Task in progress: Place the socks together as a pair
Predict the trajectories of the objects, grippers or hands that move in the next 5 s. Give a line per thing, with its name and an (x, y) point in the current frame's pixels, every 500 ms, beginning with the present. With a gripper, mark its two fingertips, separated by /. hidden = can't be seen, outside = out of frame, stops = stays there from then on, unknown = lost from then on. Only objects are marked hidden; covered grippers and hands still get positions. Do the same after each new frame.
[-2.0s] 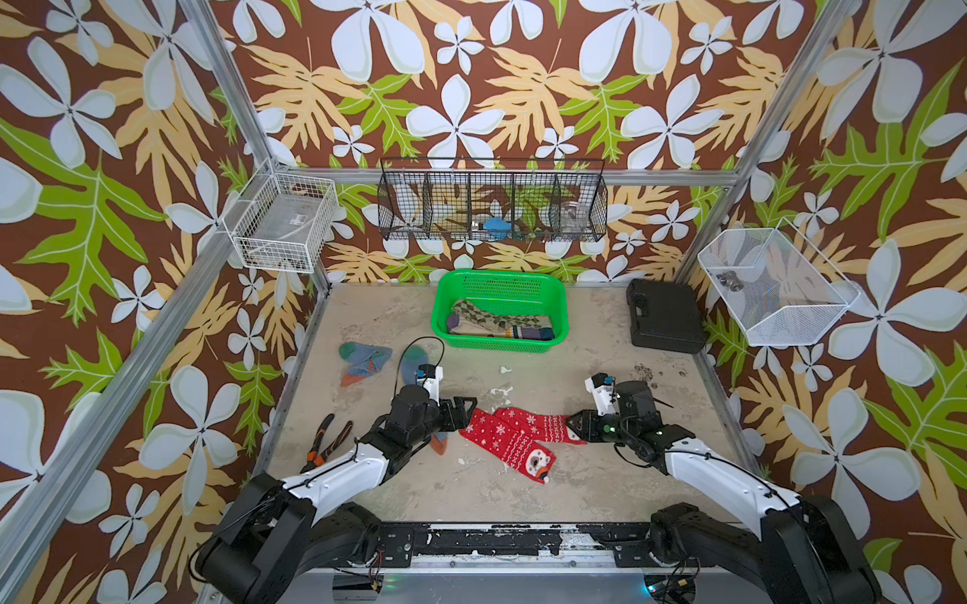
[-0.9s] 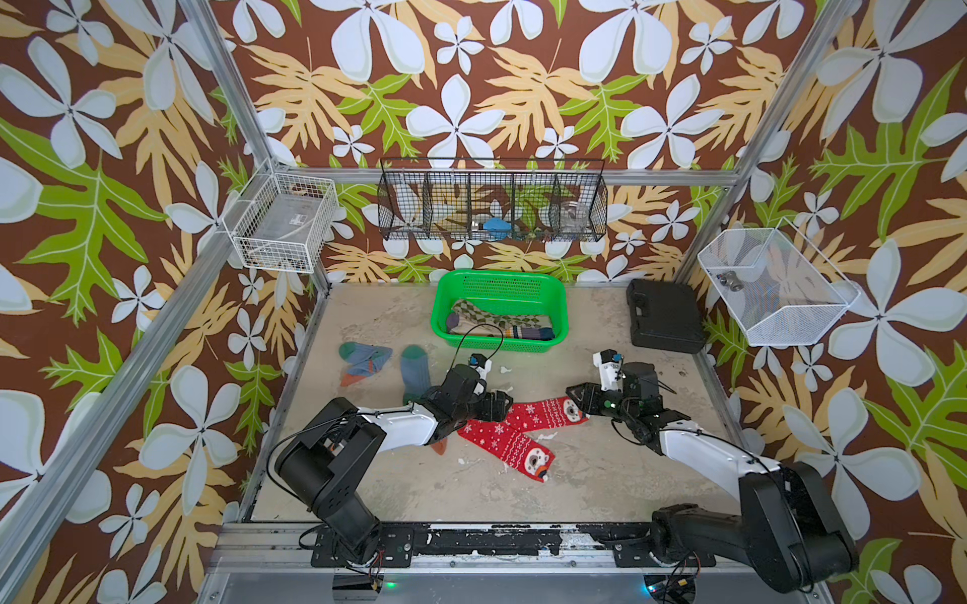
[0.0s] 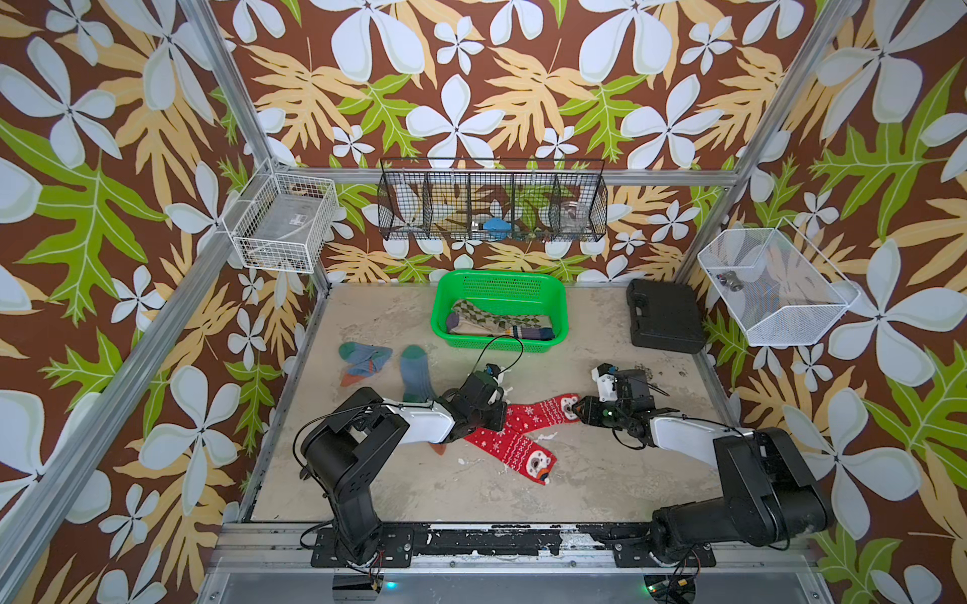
red Christmas sock: (536, 414) (516, 400) (496, 387) (511, 433) (517, 448) (517, 448) (519, 447) (518, 435) (513, 426) (511, 433) (509, 440)
robot's left gripper: (502, 412)/(504, 412) (482, 392)/(505, 396) (430, 384)/(452, 381) (438, 396)/(460, 393) (457, 435)/(480, 438) (470, 449)/(482, 451) (483, 437)/(484, 437) (484, 422)/(485, 422) (468, 404)/(469, 405) (470, 413)/(480, 416) (469, 410)/(491, 416)
robot's right gripper: (573, 409)/(581, 410) (569, 358)/(569, 358) (506, 368)/(506, 368) (546, 445)/(549, 445) (560, 444)/(573, 444) (565, 449)/(579, 449) (564, 449)/(580, 449) (562, 437)/(562, 437) (552, 456)/(552, 456) (554, 466)/(561, 465) (548, 468)/(561, 467)

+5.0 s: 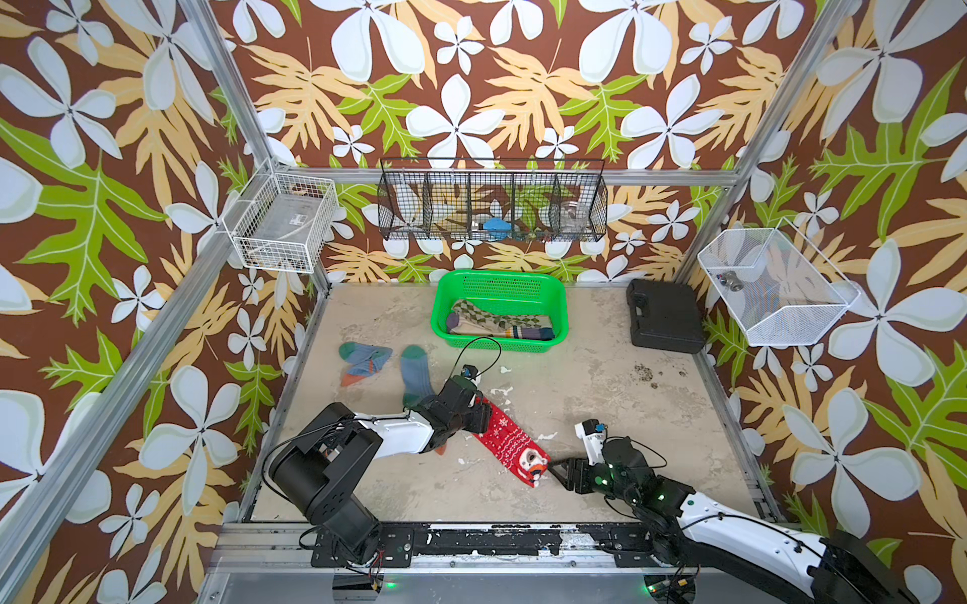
red Christmas sock: (509, 439) (506, 442) (512, 423) (508, 424) (510, 423) (522, 420) (524, 419) (524, 387) (516, 332) (500, 320) (493, 330)
red Christmas sock: (506, 445) (505, 447) (511, 426) (507, 426) (510, 426) (522, 423) (524, 422) (524, 390) (516, 335) (500, 322) (493, 332)
robot's left gripper: (468, 410)/(490, 415) (461, 414)/(484, 418) (442, 411)/(474, 413) (450, 428)/(473, 429) (445, 421)/(465, 421) (460, 425)/(482, 426) (480, 427)/(486, 428) (494, 392)/(496, 392) (476, 318)/(477, 318) (459, 313)/(466, 311) (453, 288)/(478, 285)
robot's right gripper: (549, 468)/(562, 467) (549, 465)/(549, 465) (555, 410)/(559, 410) (555, 426)/(567, 425) (549, 432)/(549, 432) (572, 423)/(572, 423) (573, 425)/(573, 425) (567, 391)/(567, 391) (560, 320)/(560, 320) (538, 319)/(540, 320) (549, 300)/(560, 300)

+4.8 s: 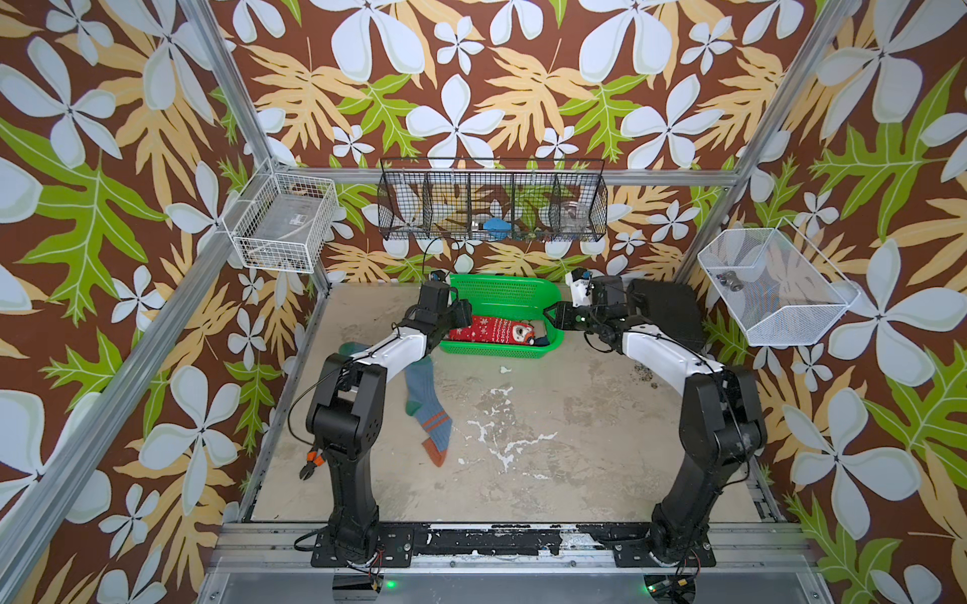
blue sock with orange cuff: (428, 409) (428, 409) (428, 409) (433, 409) (445, 407) (460, 408) (469, 421) (470, 423) (470, 422) (476, 413) (482, 412)
robot's left gripper: (451, 309)/(473, 306) (428, 338)/(452, 333) (400, 365)/(421, 357) (393, 371)/(414, 362) (395, 373)/(415, 364) (412, 392)/(430, 384) (416, 396)/(434, 389) (423, 404)/(441, 397) (424, 403)/(442, 397) (433, 405)/(452, 399) (436, 407)/(454, 402)
robot's right gripper: (544, 311)/(555, 311) (520, 363)/(530, 360) (456, 450)/(468, 440) (439, 455)/(453, 445) (461, 441)/(462, 441) (512, 431)/(512, 430) (498, 459)/(510, 445) (510, 478)/(523, 469) (500, 463)/(506, 461) (516, 412)/(517, 412) (530, 447)/(533, 442)

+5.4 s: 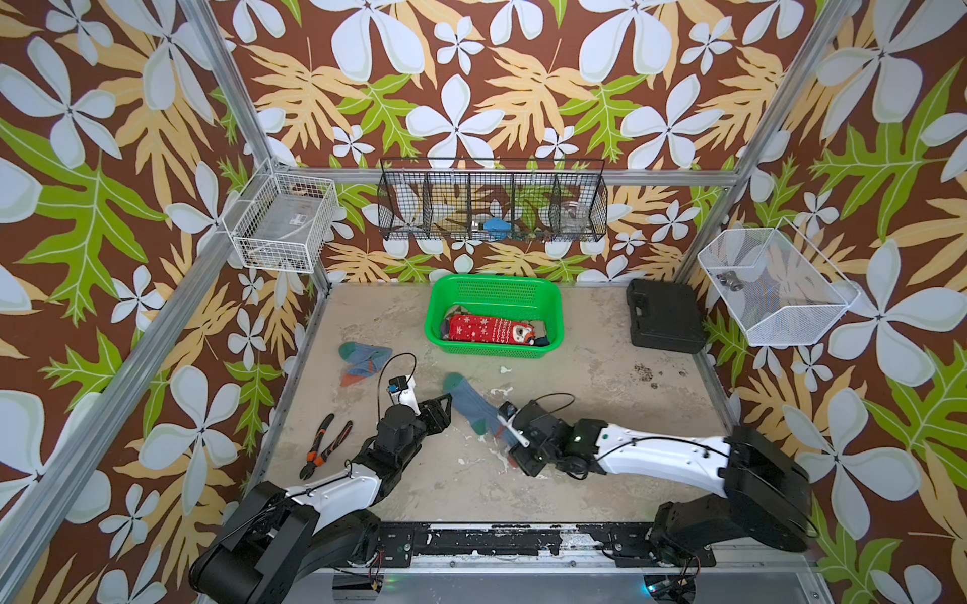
blue sock with orange cuff: (483, 417) (485, 417) (485, 417) (483, 415) (488, 413) (493, 412) (499, 413) (513, 414) stops
blue sock with orange cuff: (364, 361) (364, 361) (364, 361) (364, 361) (364, 361) (364, 361) (364, 361) (364, 361) (364, 361) (367, 361) (405, 372)
robot's left gripper: (432, 401)/(450, 396) (432, 403)/(451, 398) (433, 406)/(452, 401) (433, 405)/(452, 400) (433, 403)/(452, 398) (434, 404)/(452, 399) (428, 392)/(449, 386) (385, 370)/(415, 355) (345, 360)/(373, 340) (372, 357)/(381, 350) (410, 366)/(412, 365)
robot's right gripper: (513, 455)/(528, 438) (537, 442)/(547, 438) (528, 453)/(534, 450) (521, 450)/(523, 449) (529, 428)/(529, 428) (553, 423)/(562, 417) (524, 435)/(533, 431) (572, 402)/(579, 403) (566, 380)/(576, 379) (564, 388)/(571, 387) (562, 389)/(567, 388)

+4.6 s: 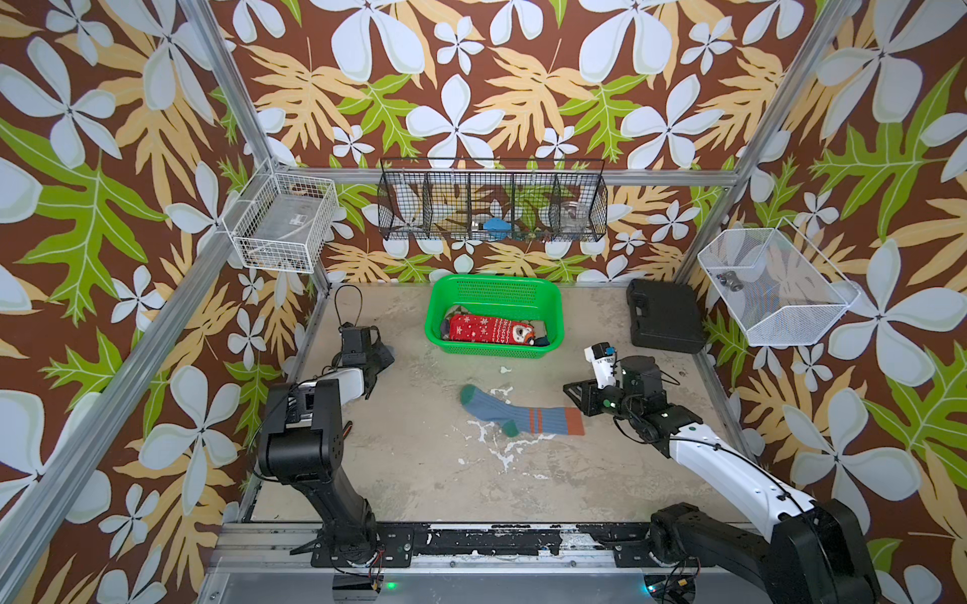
blue sock with orange cuff: (367, 361) (414, 374) (450, 385) (454, 385) (457, 384) (461, 384) (464, 393) (474, 425) (489, 450) (495, 451) (493, 442)
robot's left gripper: (380, 356)/(383, 353) (414, 370)/(415, 369) (439, 369)/(440, 369) (444, 369)/(445, 368) (447, 371)/(448, 370) (447, 370)/(448, 370) (447, 371)/(447, 370) (444, 416)/(446, 416) (431, 429)/(447, 423) (433, 432)/(449, 425) (441, 440)/(459, 436)
robot's right gripper: (564, 388)/(571, 387) (562, 390)/(567, 388) (538, 416)/(544, 411) (505, 420)/(508, 405) (470, 426)/(470, 415) (473, 416)/(477, 404) (470, 412)/(474, 403) (490, 446)/(490, 446) (521, 473)/(521, 473) (523, 471)/(523, 471) (522, 458)/(522, 458)

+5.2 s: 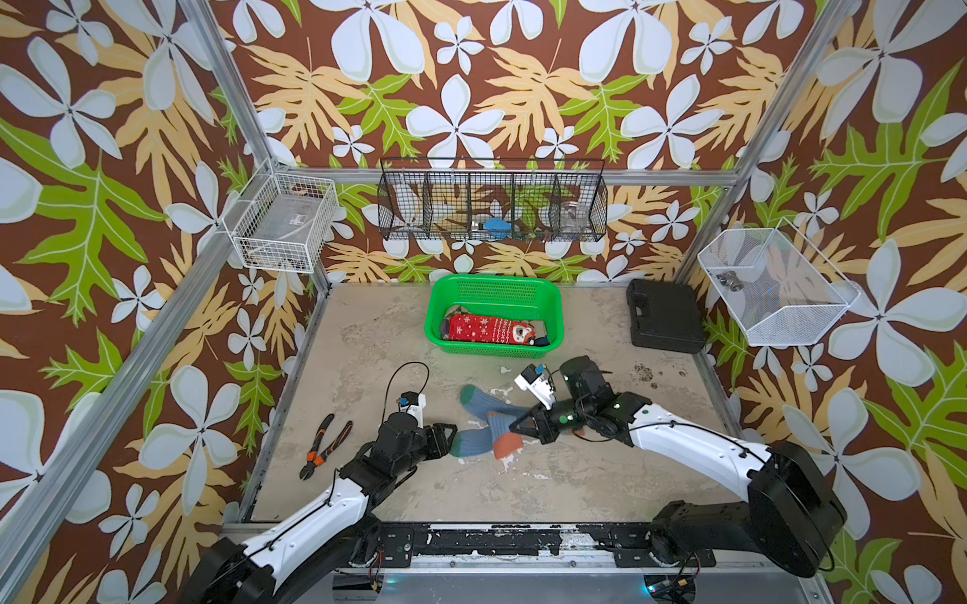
blue sock with orange cuff: (491, 436) (423, 402) (470, 465) (458, 427) (430, 373) (441, 460) (461, 459) (467, 456) (472, 456) (490, 456) (494, 456)
robot's left gripper: (440, 431)/(456, 428) (404, 403)/(419, 397) (392, 405)/(405, 399) (396, 405)/(409, 399) (385, 401)/(397, 395) (379, 398)/(389, 393) (394, 402)/(405, 397) (405, 405)/(418, 400) (406, 402)/(419, 397) (417, 412)/(438, 406) (438, 400)/(463, 396)
robot's right gripper: (511, 429)/(511, 428) (434, 388)/(434, 388) (503, 481)/(503, 481) (475, 405)/(475, 405) (422, 351)/(422, 351) (454, 483)/(454, 483) (502, 475)/(502, 474) (530, 461)/(541, 453) (516, 466)/(519, 464) (553, 453)/(553, 453) (576, 413)/(594, 414)

